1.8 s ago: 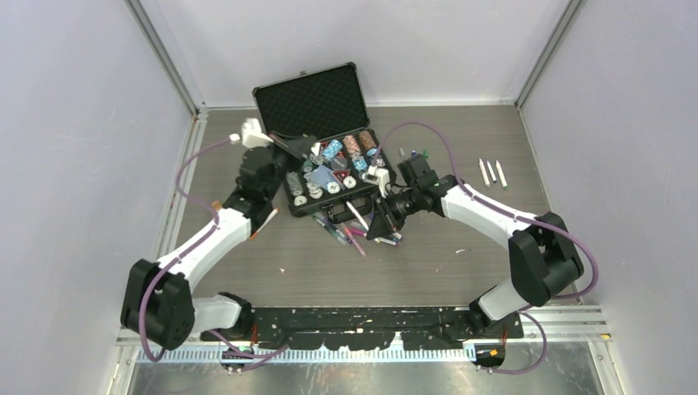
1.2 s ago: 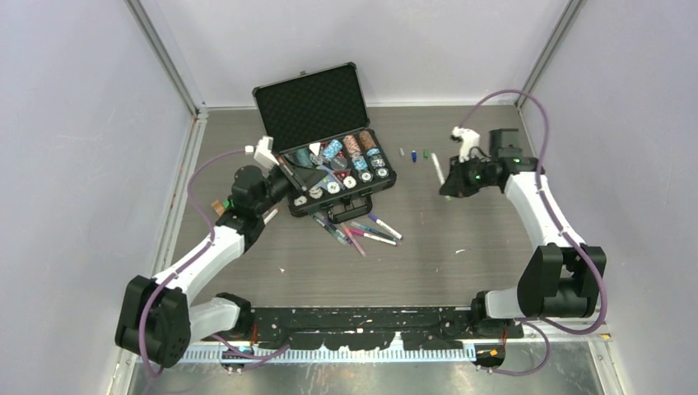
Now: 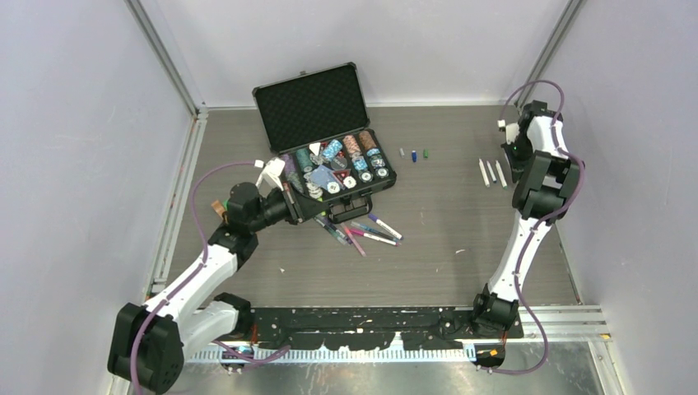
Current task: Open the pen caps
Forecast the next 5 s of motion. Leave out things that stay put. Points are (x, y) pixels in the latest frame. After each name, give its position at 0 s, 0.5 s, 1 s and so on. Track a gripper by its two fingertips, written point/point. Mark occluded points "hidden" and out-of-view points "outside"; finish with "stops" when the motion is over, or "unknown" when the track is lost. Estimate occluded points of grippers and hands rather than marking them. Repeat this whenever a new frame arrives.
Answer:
lime green cap: (323, 213) (323, 213) (323, 213) (348, 215) (373, 217) (387, 211) (401, 204) (404, 204) hidden hidden hidden
robot's left gripper: (325, 205)/(326, 205) (325, 205)/(326, 205) (326, 205)/(327, 205) (339, 204)/(340, 204) (377, 211)/(378, 210) (399, 198)/(400, 197) (402, 197)/(403, 196) (405, 200)/(406, 199) stops
robot's right gripper: (516, 181)/(518, 180) (515, 181)/(520, 180) (514, 181)/(520, 180) (485, 169)/(492, 168) (420, 198)/(426, 192) (407, 207)/(412, 207) (404, 211)/(408, 212) (402, 212)/(406, 213) (402, 211)/(406, 212) stops

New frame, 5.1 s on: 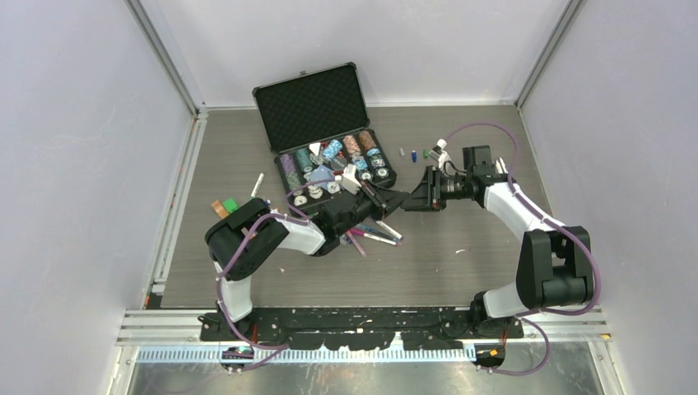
lime green cap: hidden hidden (406, 201) (423, 181) hidden hidden hidden hidden (437, 154) stops
robot's left gripper: (409, 196)/(409, 195) (409, 194)/(409, 192) (397, 207)/(405, 191) (346, 188)/(361, 178) (277, 208)/(299, 204) (270, 224)/(294, 219) (277, 226)/(301, 221) (297, 235)/(319, 229) (309, 238)/(329, 230) (313, 242)/(333, 231) (318, 239)/(345, 232)
robot's right gripper: (401, 205)/(404, 208) (402, 204)/(403, 205) (404, 208)/(405, 209) (425, 192)/(428, 192) (445, 161)/(448, 161) (441, 161)/(443, 161) (437, 161)/(442, 160) (436, 165)/(442, 165) (443, 174)/(451, 173) (440, 191)/(452, 189) (437, 196)/(449, 193)

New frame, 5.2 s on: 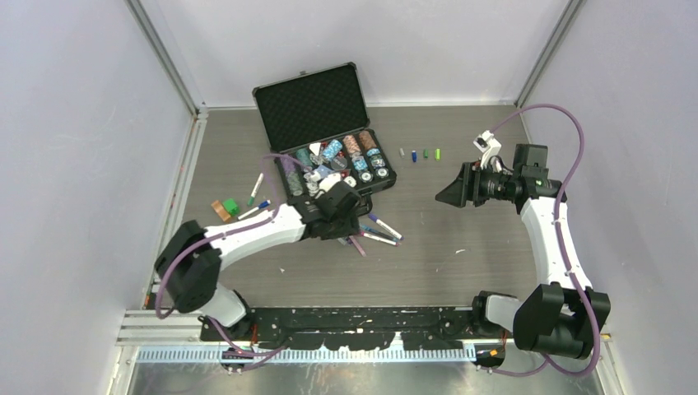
pink pen: (354, 241) (354, 241) (354, 241) (354, 241) (354, 241) (354, 243) (352, 244) (351, 243) (351, 235) (369, 222) (383, 203)
translucent pink cap: hidden hidden hidden hidden hidden hidden hidden hidden hidden (368, 204) (380, 186)
robot's left gripper: (339, 233)/(356, 229) (348, 234)/(356, 232) (351, 232)/(357, 231) (352, 236)/(358, 235) (352, 237)/(358, 235) (351, 237)/(358, 235) (348, 242)/(355, 240) (349, 242)/(352, 241) (348, 233)/(351, 232) (375, 219)/(377, 219) (385, 204)/(387, 204)
robot's right gripper: (437, 197)/(449, 193) (437, 197)/(449, 193) (437, 197)/(449, 193) (437, 197)/(449, 193) (437, 197)/(449, 193) (437, 197)/(448, 193) (437, 197)/(448, 193) (437, 197)/(448, 193) (431, 199)/(440, 196) (393, 221)/(397, 217) (386, 221)/(389, 218)

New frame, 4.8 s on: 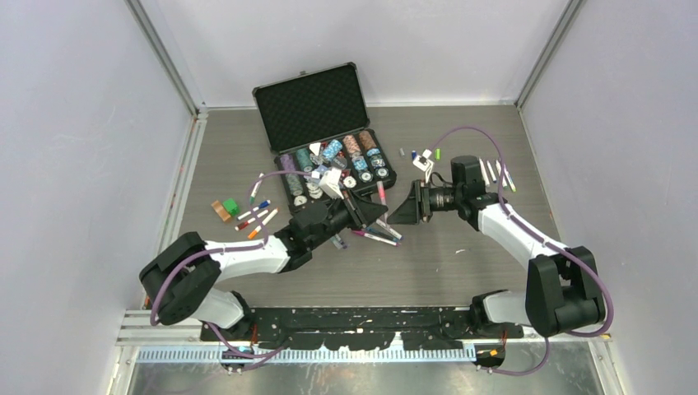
pink pen: (383, 203) (385, 202) (384, 204) (381, 212) (380, 212) (372, 217) (405, 203) (484, 181) (514, 167) hidden hidden
robot's left gripper: (384, 206)/(386, 206) (386, 204)/(388, 204) (375, 198)/(385, 195) (375, 190)/(381, 187) (378, 190)/(379, 189) (345, 162)/(346, 161) (317, 137)/(318, 136) (330, 189)/(331, 189) (329, 206)/(330, 206) stops
robot's right gripper: (387, 220)/(392, 217) (384, 216)/(385, 215) (383, 219)/(383, 219) (381, 225)/(381, 224) (381, 226)/(382, 225) (369, 214)/(370, 213) (393, 229)/(394, 228) (494, 187)/(496, 187) (520, 177)/(523, 176) stops

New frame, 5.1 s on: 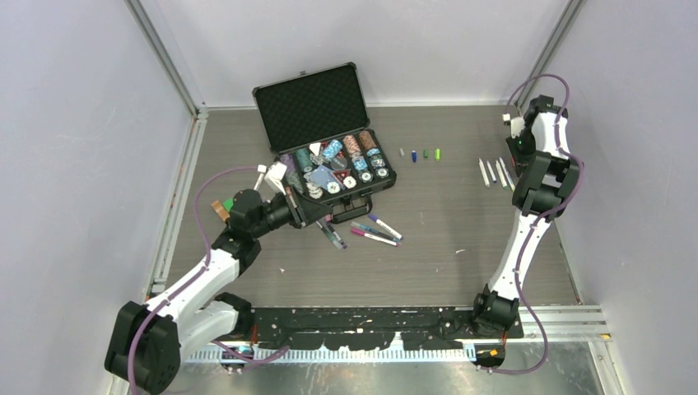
pink pen: hidden hidden hidden (534, 170) hidden hidden hidden (531, 168) (528, 170) (524, 173) (517, 175)
robot's right gripper: (519, 175)/(524, 174) (518, 176)/(524, 175) (522, 168)/(529, 167) (536, 167)/(547, 165) (531, 166)/(543, 164) (529, 167)/(540, 165) (528, 170)/(538, 168) (530, 170)/(535, 169) (530, 172)/(534, 171) (525, 178)/(528, 176) (517, 178)/(524, 175)

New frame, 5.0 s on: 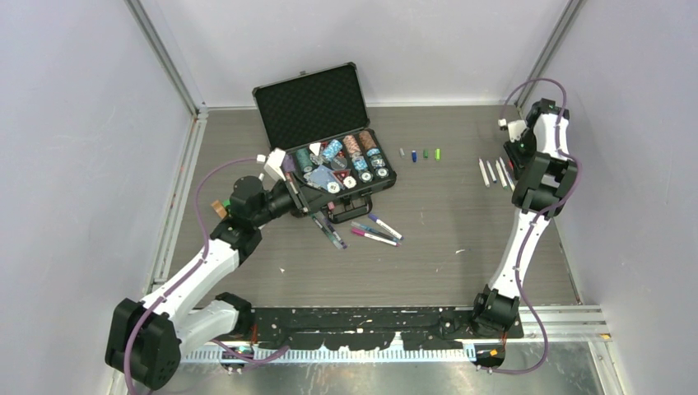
translucent pink cap: (332, 206) (333, 207) (341, 210) (369, 212) (382, 203) (391, 197) (393, 194) hidden hidden hidden (426, 180)
robot's left gripper: (333, 196)/(334, 196) (333, 196)/(334, 196) (344, 203)/(345, 203) (372, 201)/(373, 201) (388, 191)/(389, 190) (391, 190)/(393, 190) (392, 188)/(393, 187) (393, 187)/(394, 186) (390, 184)/(391, 183) (389, 183)/(391, 179) (377, 182)/(383, 172)
robot's right gripper: (517, 178)/(524, 175) (514, 178)/(522, 176) (515, 165)/(525, 162) (421, 209)/(425, 203) (393, 205)/(397, 205) (389, 205)/(394, 205) (390, 203)/(392, 203) (388, 200)/(393, 200) (383, 197)/(387, 198) (383, 195)/(384, 195) (395, 204)/(397, 203)

